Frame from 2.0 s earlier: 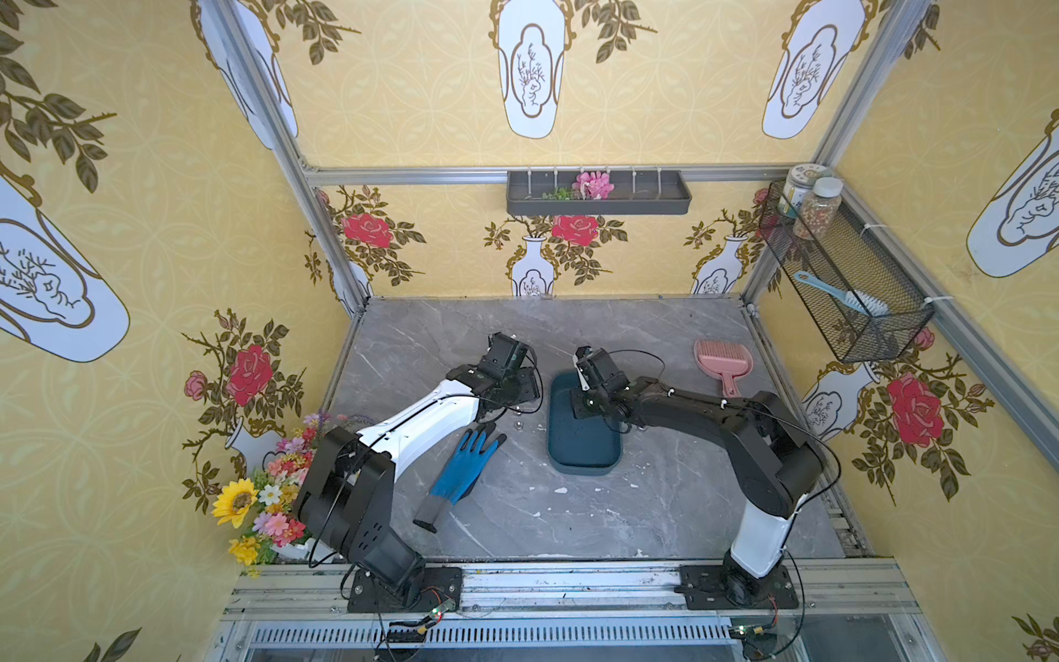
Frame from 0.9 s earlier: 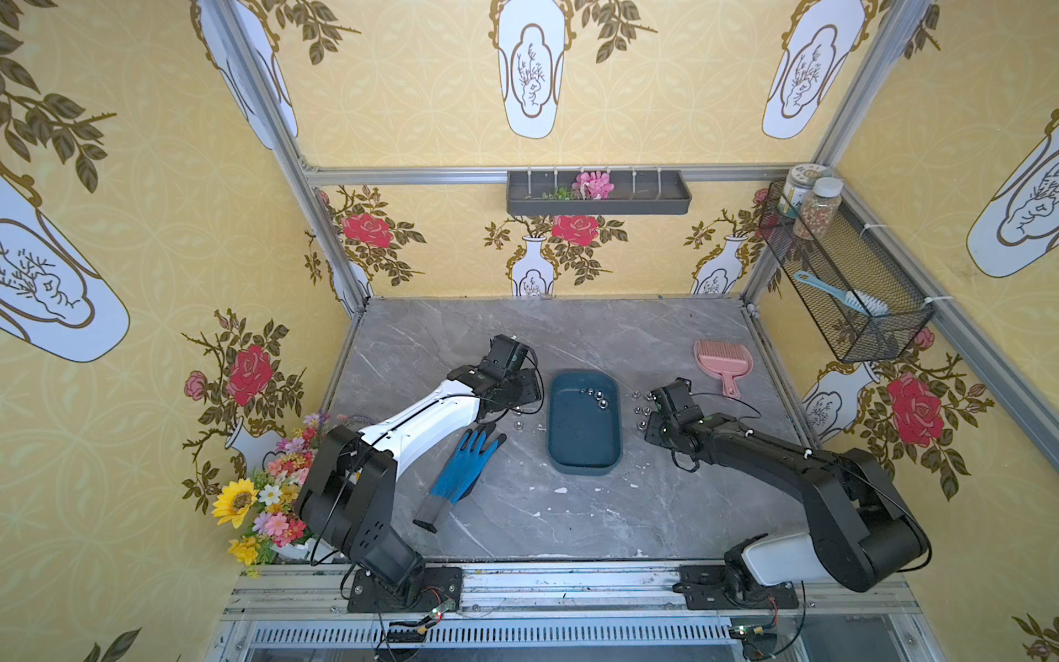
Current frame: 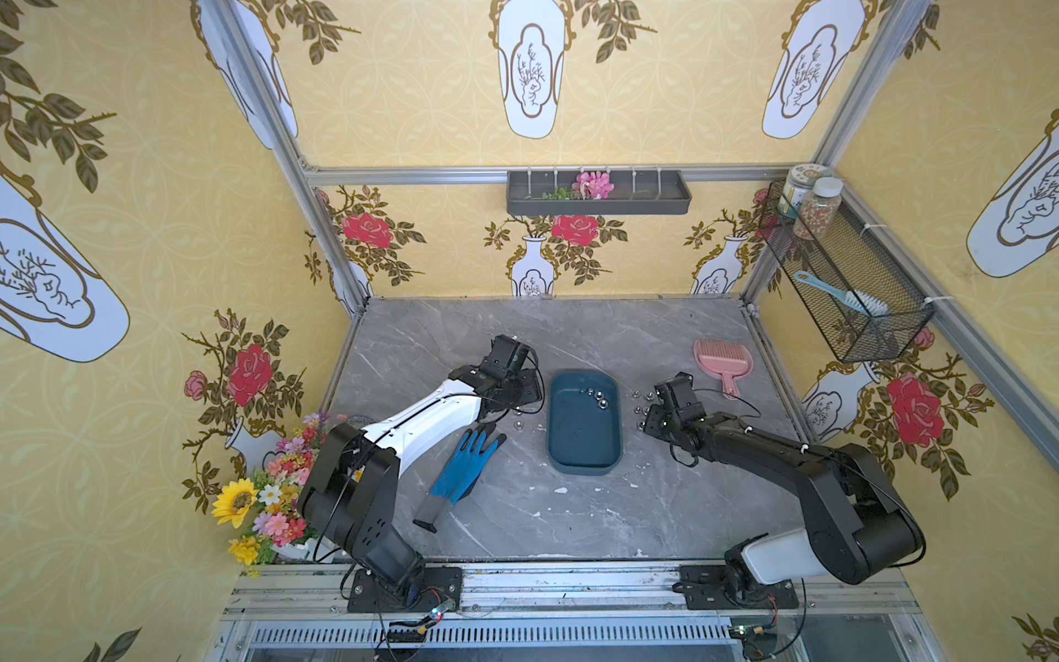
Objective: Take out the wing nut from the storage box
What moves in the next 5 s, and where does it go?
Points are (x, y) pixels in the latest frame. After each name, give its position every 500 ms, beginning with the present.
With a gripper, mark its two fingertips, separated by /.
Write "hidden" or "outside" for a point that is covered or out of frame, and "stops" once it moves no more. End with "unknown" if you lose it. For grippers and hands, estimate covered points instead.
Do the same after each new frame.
robot's left gripper: (513, 395)/(538, 388) (522, 398)/(546, 390) (569, 392)/(590, 391) (578, 387)/(592, 388) (574, 393)/(584, 393) (577, 392)/(583, 392) (580, 387)/(583, 387) (551, 406)/(554, 405) (540, 434)/(542, 433) (529, 441)/(532, 439) (520, 444)/(528, 439)

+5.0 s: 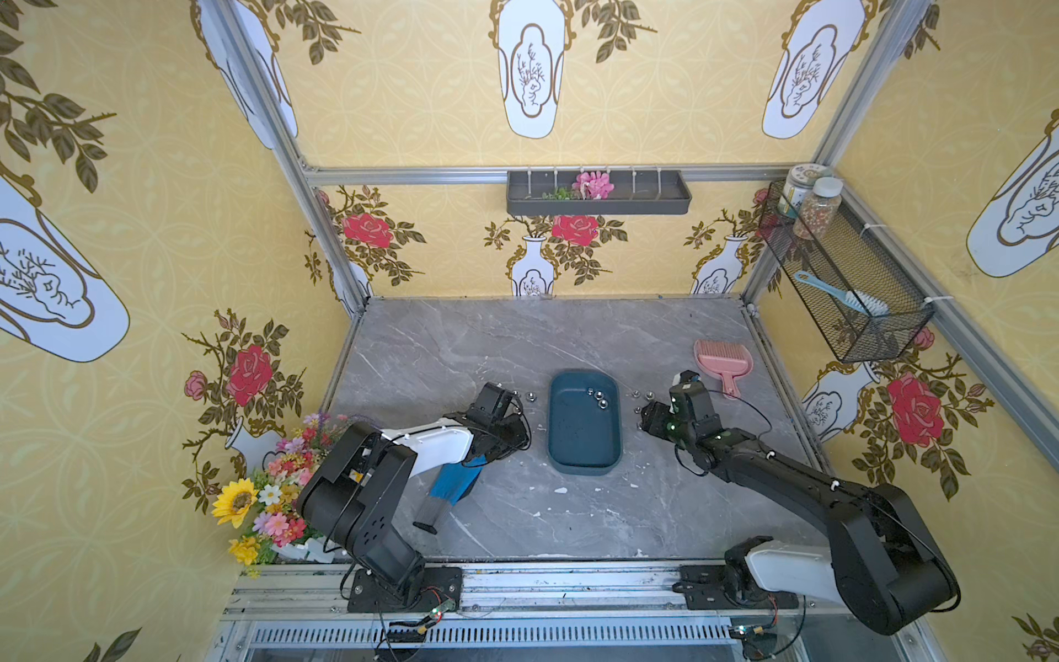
robot's left gripper: (520, 444)/(528, 439) (518, 431)/(533, 422) (529, 401)/(548, 391) (527, 400)/(548, 392) (526, 405)/(547, 397) stops
robot's right gripper: (643, 410)/(665, 419) (643, 410)/(665, 419) (639, 406)/(661, 413) (595, 382)/(616, 384) (584, 397)/(605, 396) (578, 395)/(596, 392) (581, 392)/(595, 390) (579, 393)/(594, 390) stops

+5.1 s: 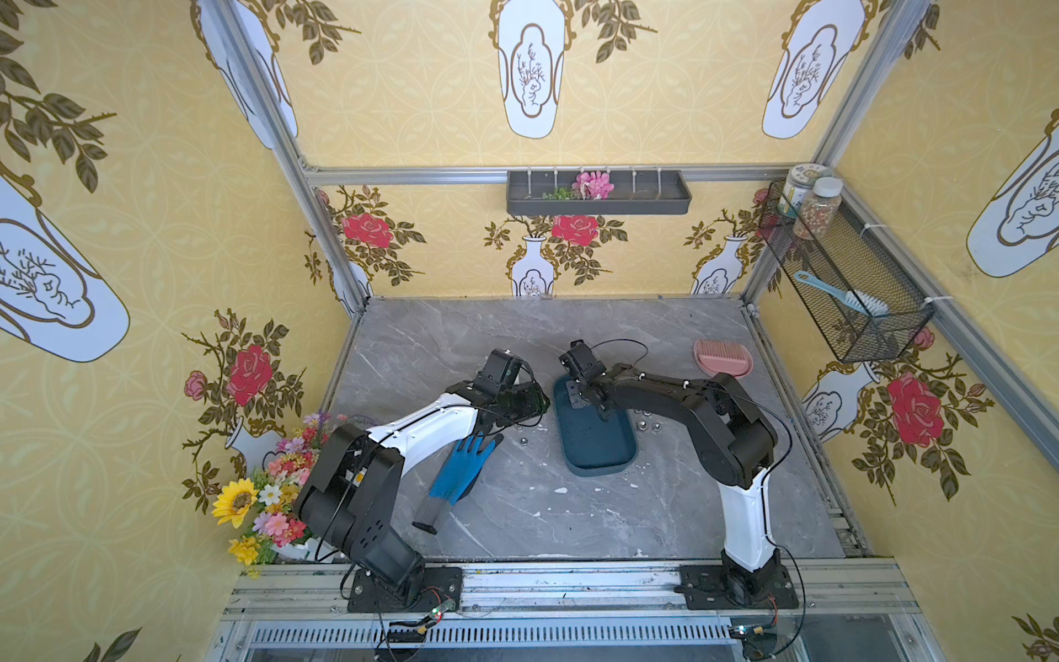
robot's left gripper: (528, 411)/(549, 403) (528, 411)/(550, 402) (530, 410)/(551, 402) (530, 410)/(551, 402) (530, 411)/(551, 402) (531, 409)/(554, 401) (575, 391)/(600, 388) (582, 396)/(605, 397) (584, 391)/(603, 391) (587, 393)/(601, 393) (578, 393)/(592, 394)
robot's right gripper: (583, 389)/(586, 388) (597, 378)/(601, 378) (664, 407)/(666, 408) (656, 409)/(659, 411) (659, 410)/(669, 418) (667, 411)/(680, 422) stops

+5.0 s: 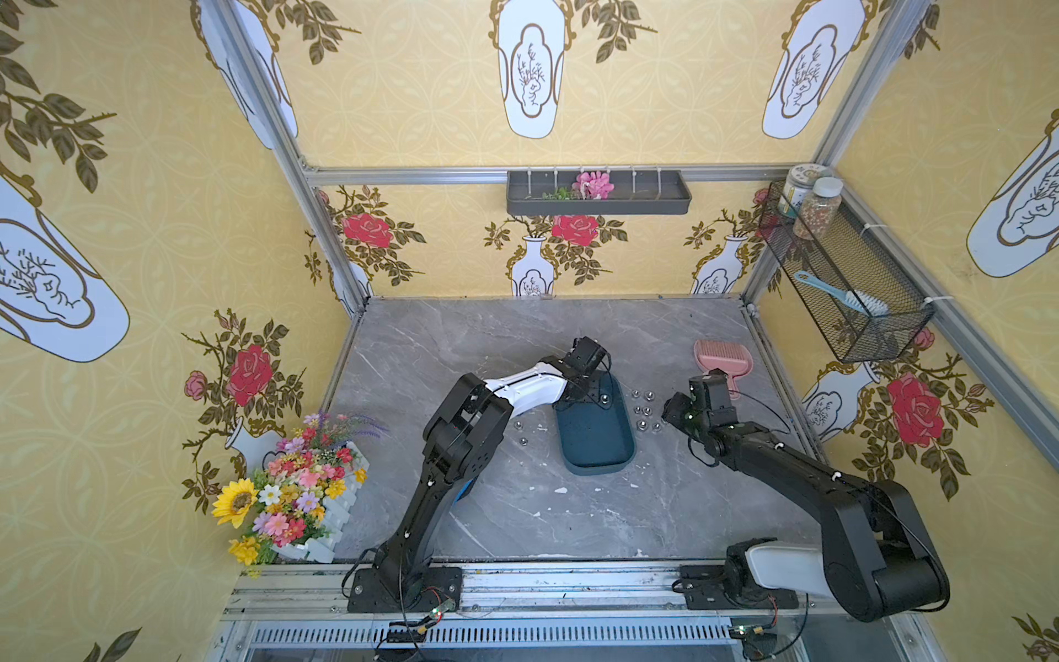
robot's left gripper: (578, 393)/(592, 394) (582, 394)/(596, 396) (583, 396)/(592, 397) (581, 391)/(591, 391) (550, 408)/(560, 408) (532, 423)/(541, 422) (532, 429)/(541, 428) (528, 430)/(542, 428) (528, 418)/(548, 415) (522, 381)/(547, 375) (506, 375)/(536, 369)
robot's right gripper: (666, 403)/(683, 415) (666, 404)/(683, 415) (665, 404)/(682, 416) (665, 404)/(682, 415) (664, 404)/(681, 416) (664, 404)/(681, 416) (663, 405)/(680, 416) (663, 405)/(680, 416) (663, 404)/(681, 417) (659, 401)/(678, 413) (629, 390)/(648, 397)

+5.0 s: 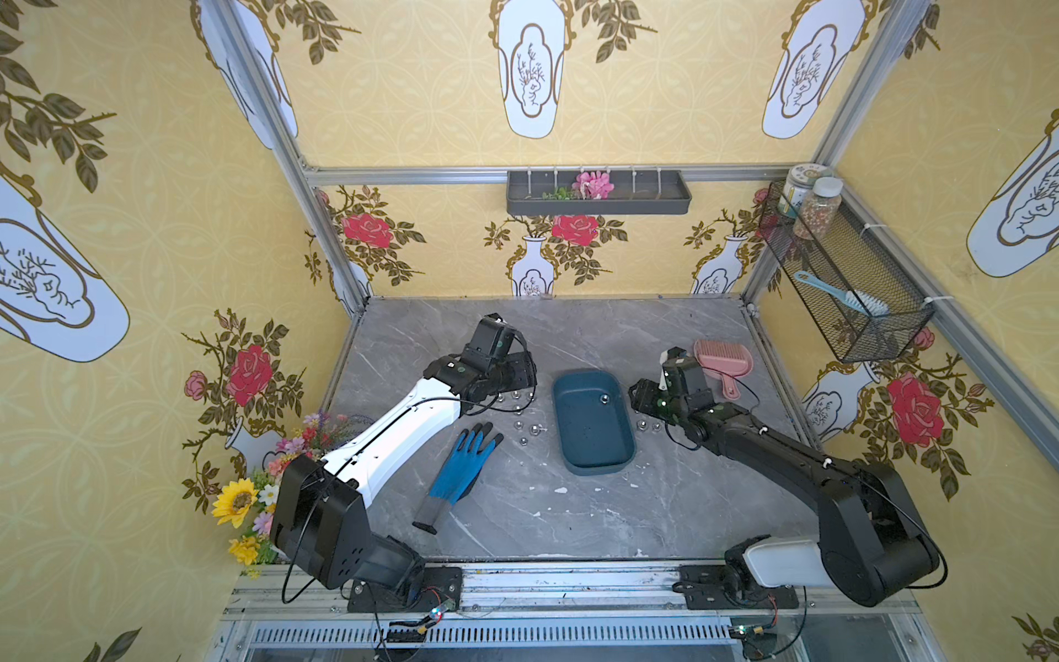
robot's right gripper: (629, 390)/(648, 397) (576, 395)/(596, 395) (582, 400)/(601, 399) (585, 399)/(604, 398) (578, 399)/(597, 398) (577, 399)/(597, 398) (588, 401)/(606, 400) (585, 407)/(603, 406) (577, 400)/(594, 399) (586, 410)/(598, 409) (588, 403)/(596, 402)

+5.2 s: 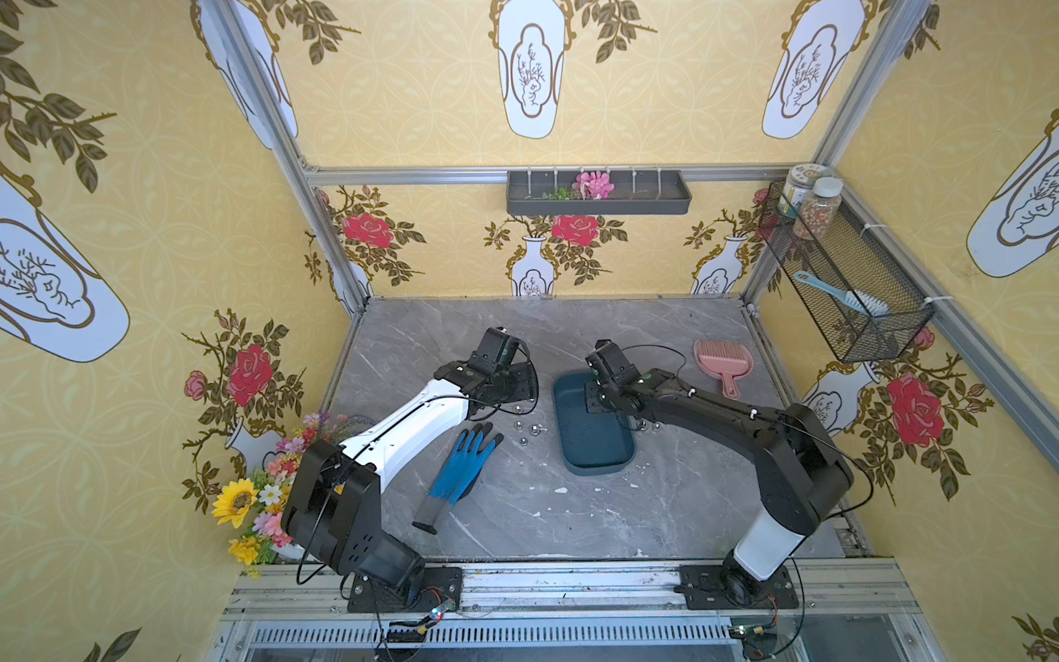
robot's left gripper: (507, 389)/(537, 383) (508, 389)/(538, 383) (509, 389)/(538, 383) (509, 389)/(538, 383) (509, 390)/(538, 384) (500, 388)/(539, 380) (470, 363)/(510, 351) (395, 381)/(434, 362) (386, 387)/(426, 374) (389, 401)/(429, 389) (386, 410)/(427, 398)
robot's right gripper: (592, 395)/(600, 394) (649, 397)/(658, 399) (654, 403)/(662, 405) (652, 405)/(663, 408) (649, 391)/(671, 399) (638, 386)/(676, 398) (647, 383)/(685, 396) stops

